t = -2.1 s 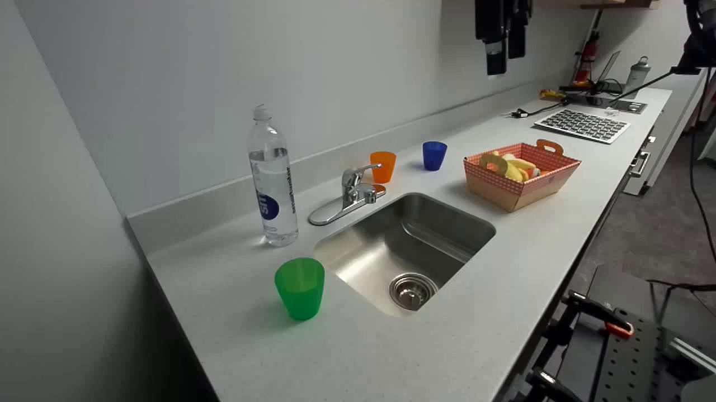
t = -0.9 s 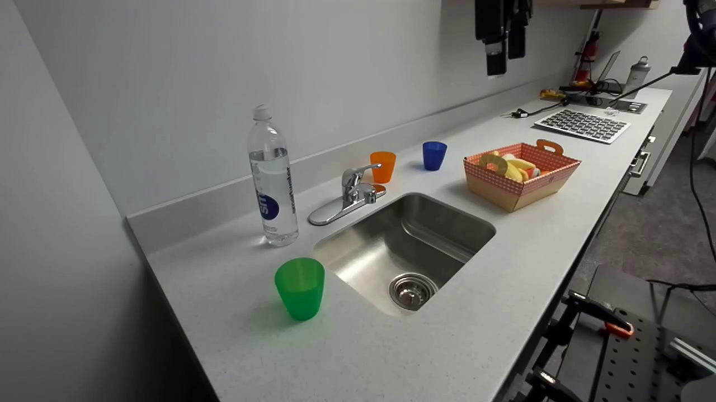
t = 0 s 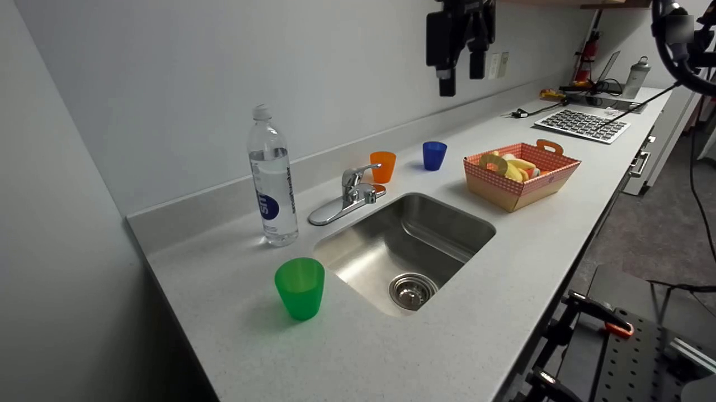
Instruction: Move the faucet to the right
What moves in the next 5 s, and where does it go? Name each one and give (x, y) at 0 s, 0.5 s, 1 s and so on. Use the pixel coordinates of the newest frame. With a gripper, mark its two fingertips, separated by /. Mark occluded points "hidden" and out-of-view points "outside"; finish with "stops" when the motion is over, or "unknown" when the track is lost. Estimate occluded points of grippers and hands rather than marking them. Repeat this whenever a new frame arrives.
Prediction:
gripper: (477, 77)/(450, 94) (427, 112)/(394, 129) (392, 135)/(354, 153) (367, 153)/(327, 171) (365, 169)/(326, 188) (366, 178)/(327, 198) (363, 185)/(324, 205) (361, 188)/(329, 204) (353, 200)/(344, 205) (355, 194)/(355, 194) (360, 191)/(360, 191)

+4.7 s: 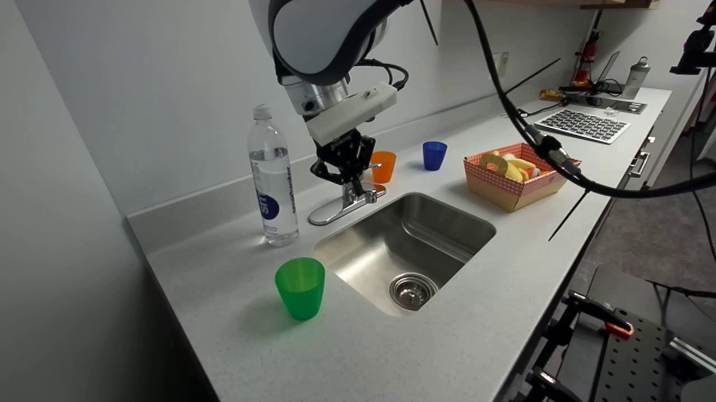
chrome faucet spout: (365, 193) (368, 192) (379, 186) (390, 181) (390, 181) (390, 181) (390, 181) (391, 180) (393, 178) stops
gripper: (360, 192)/(359, 192) (364, 191)/(363, 191) (387, 187)/(386, 188) (407, 177)/(407, 177) (427, 167)/(427, 168) (408, 150)/(408, 151) (397, 174)/(397, 174) (407, 187)/(407, 187) (422, 185)/(422, 185) (445, 173)/(445, 174) (459, 163)/(458, 163)

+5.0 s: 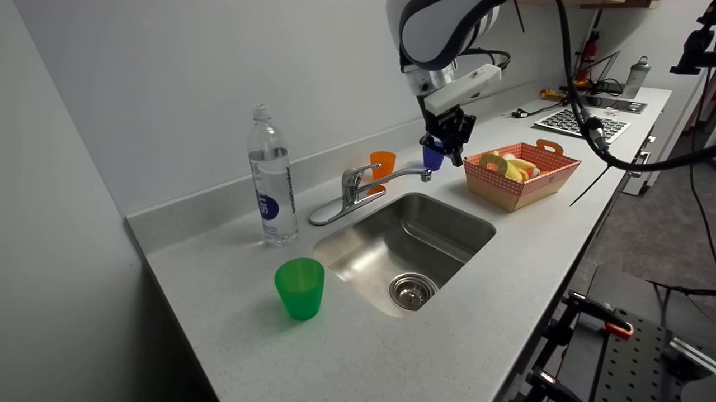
gripper: (459, 163)/(458, 163) (418, 149)/(418, 149) (419, 171)/(419, 171) (430, 180)/(429, 180) (437, 179)/(436, 179) (445, 173)/(444, 173) (450, 161)/(449, 162) (414, 151)/(414, 152) (406, 169)/(406, 169) (423, 183)/(423, 183) (431, 177)/(431, 178)

